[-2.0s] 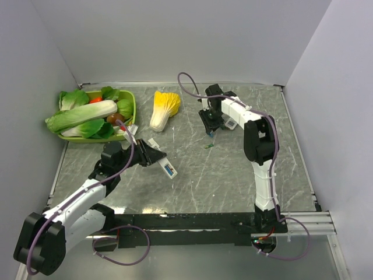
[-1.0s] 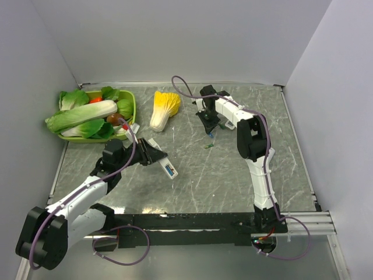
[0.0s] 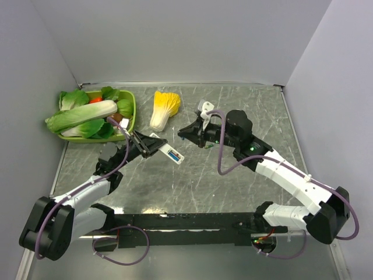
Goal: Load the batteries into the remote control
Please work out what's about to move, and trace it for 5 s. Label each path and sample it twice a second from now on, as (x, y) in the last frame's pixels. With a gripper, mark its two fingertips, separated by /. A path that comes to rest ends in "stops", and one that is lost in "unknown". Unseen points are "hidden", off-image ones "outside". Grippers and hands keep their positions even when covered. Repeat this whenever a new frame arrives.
blue battery: (182, 136) (176, 144) (173, 148) (173, 148) (173, 149) (173, 148) (173, 148) (174, 151) (175, 153) stops
robot's right gripper: (178, 132)/(178, 132) (172, 143)/(172, 143) (169, 142)/(169, 142) (170, 144)/(170, 144) (173, 148)/(173, 145) (174, 151)/(175, 147) (177, 153)/(178, 147) (171, 141)/(174, 135) (169, 149)/(173, 144) (168, 150)/(171, 145) (172, 148)/(172, 148)

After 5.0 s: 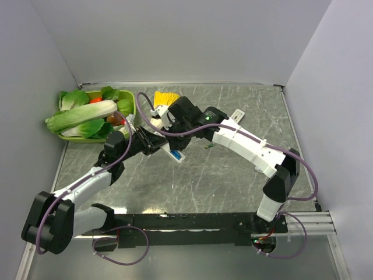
white remote with open battery compartment: (169, 147) (168, 148) (167, 149) (168, 154) (171, 159) (175, 162) (172, 164) (163, 163) (149, 159) (132, 153) (127, 159)
blue battery: (176, 153) (175, 154) (175, 156) (177, 161) (178, 166) hidden hidden hidden (186, 179) stops
robot's left gripper: (168, 141)/(169, 139) (166, 142)/(167, 141) (166, 143)/(168, 141) (167, 147)/(169, 146) (174, 155)/(176, 153) (179, 153)/(183, 153) (170, 162)/(174, 163) (161, 161)/(165, 160) (154, 152)/(157, 151) (127, 144)/(129, 142) (122, 152)/(125, 150)
robot's right gripper: (172, 148)/(172, 148) (183, 145)/(183, 145) (172, 152)/(176, 148) (171, 155)/(175, 152) (191, 172)/(195, 172) (191, 171)/(195, 172) (193, 169)/(197, 170) (192, 171)/(197, 171) (192, 167)/(198, 160) (195, 172)/(194, 161) (188, 180)/(184, 171)

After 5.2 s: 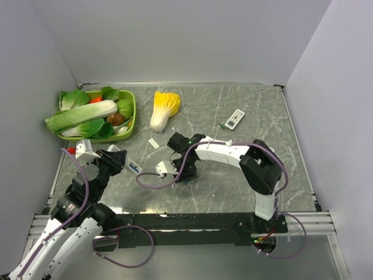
white remote with open battery compartment: (125, 160) (126, 160) (133, 162) (147, 165) (159, 166) (163, 162) (167, 158) (166, 157) stops
blue battery: (186, 179) hidden hidden hidden (181, 166) (178, 165) (175, 164) (175, 163) stops
robot's left gripper: (122, 152)/(125, 150) (123, 152)/(126, 150) (129, 152)/(132, 150) (147, 159)/(149, 157) (160, 156)/(161, 154) (165, 153)/(166, 152) (167, 148)/(168, 147) stops
robot's right gripper: (187, 181)/(183, 172) (187, 182)/(184, 175) (187, 182)/(187, 182) (193, 185)/(193, 185) (181, 162)/(181, 162) (180, 166)/(180, 166) (177, 165)/(177, 165) (178, 165)/(178, 165) (178, 162)/(178, 162) stops

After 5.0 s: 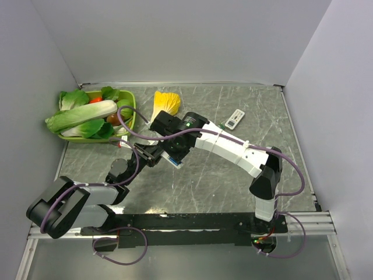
robot's right gripper: (178, 160)/(178, 160) (178, 162)/(178, 162) (178, 162)/(178, 162) (177, 163)/(179, 161) (177, 163)/(179, 161) (176, 160)/(179, 157) (186, 160)/(192, 150) (182, 165)/(187, 155) (181, 164)/(186, 154) (180, 164)/(185, 154) (177, 163)/(183, 154)

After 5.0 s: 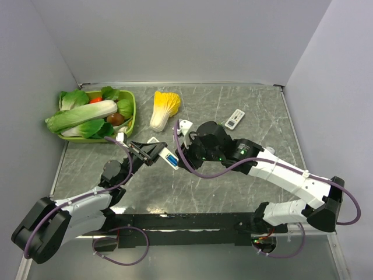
robot's right gripper: (178, 164)/(183, 154) (175, 163)/(181, 154) (176, 166)/(183, 156) (181, 168)/(187, 162) (179, 165)/(184, 160) (178, 164)/(181, 161) (176, 166)/(182, 161) (181, 160)/(186, 156) (180, 163)/(184, 160) stops

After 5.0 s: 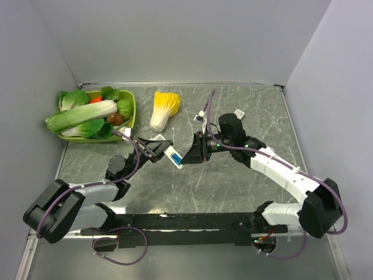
white remote with open battery compartment: (169, 151) (169, 152) (169, 152) (172, 156) (175, 161) (179, 167) (178, 169) (179, 169) (180, 168) (177, 167) (160, 158)
blue battery: (177, 158) (177, 159) (177, 159) (179, 164) (182, 168) (185, 173) hidden hidden (188, 177) stops
robot's left gripper: (172, 142)/(171, 141) (173, 143)/(172, 142) (172, 142)/(172, 141) (175, 143)/(176, 142) (176, 154)/(179, 152) (178, 164)/(181, 163) (176, 164)/(180, 164) (177, 162)/(180, 162) (176, 163)/(180, 162) (174, 162)/(177, 162) (159, 150)/(163, 148)
robot's right gripper: (181, 162)/(183, 160) (180, 163)/(182, 162) (180, 162)/(182, 161) (184, 162)/(190, 158) (187, 169)/(194, 168) (187, 175)/(194, 176) (187, 173)/(193, 174) (186, 172)/(192, 173) (186, 171)/(192, 173) (187, 170)/(193, 172) (197, 171)/(206, 172)

